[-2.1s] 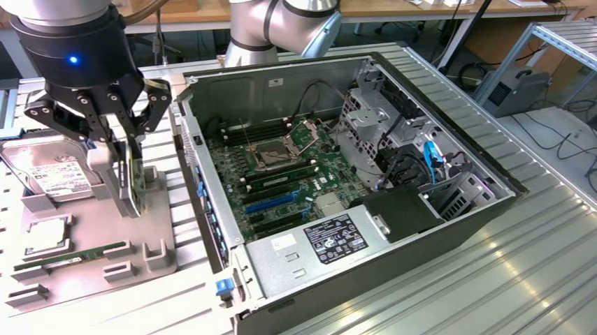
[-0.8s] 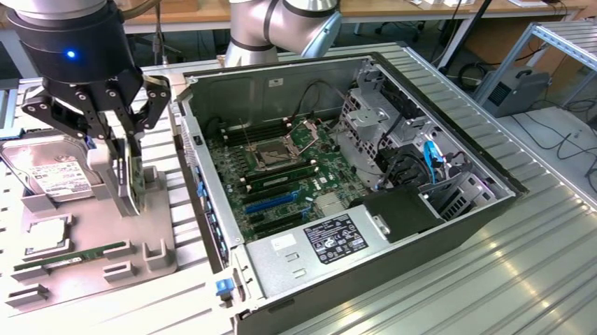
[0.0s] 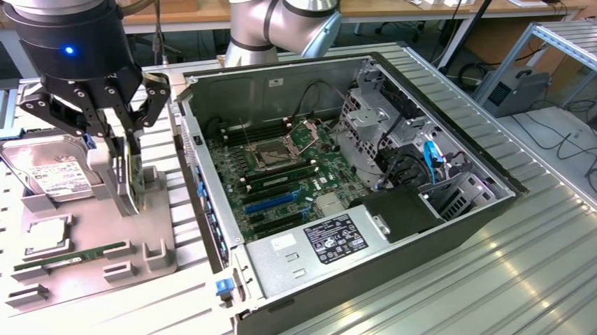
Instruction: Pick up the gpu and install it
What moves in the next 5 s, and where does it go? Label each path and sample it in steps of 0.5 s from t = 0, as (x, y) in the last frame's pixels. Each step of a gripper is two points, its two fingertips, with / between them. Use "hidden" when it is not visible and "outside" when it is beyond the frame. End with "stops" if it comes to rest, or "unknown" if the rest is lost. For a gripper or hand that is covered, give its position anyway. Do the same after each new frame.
graphics card: (129, 173) (128, 172) (128, 171) (127, 169) (127, 168) (126, 166) (125, 164) (125, 163) (124, 161) stops
gripper: (135, 151)/(120, 153) (135, 150)/(120, 152) (134, 148)/(119, 151) (134, 147)/(119, 149) (133, 146)/(118, 148) (133, 144)/(117, 146) (132, 142)/(116, 144) (131, 139)/(115, 142) stops

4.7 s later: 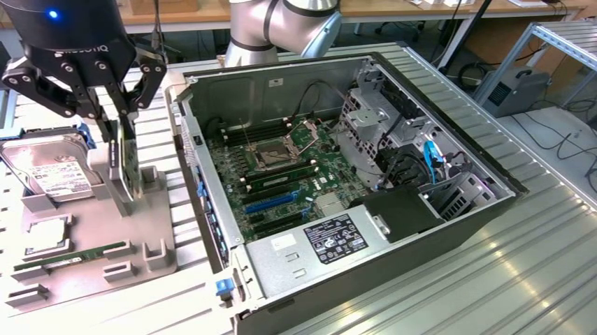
graphics card: (123, 158) (123, 156) (122, 155) (121, 153) (120, 151) (120, 149) (119, 148) (119, 146) stops
gripper: (130, 136)/(114, 138) (129, 135)/(114, 137) (129, 133)/(113, 135) (128, 131)/(112, 133) (127, 129)/(111, 132) (127, 127)/(110, 130) (126, 125)/(109, 128) (125, 123)/(109, 126) (124, 121)/(108, 123) stops

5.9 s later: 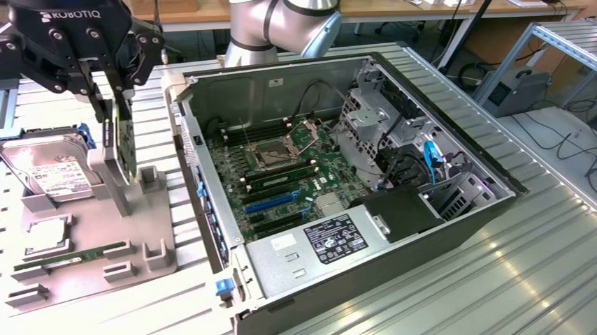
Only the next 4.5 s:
graphics card: (119, 140) (172, 128) (218, 118) (242, 114) (250, 114) (255, 114) (257, 115) (259, 117) stops
gripper: (128, 117)/(111, 119) (182, 108)/(166, 110) (232, 100)/(218, 102) (248, 99)/(234, 100) (252, 99)/(239, 101) (256, 100)/(243, 102) (259, 101)/(246, 103) (261, 103)/(248, 105) stops

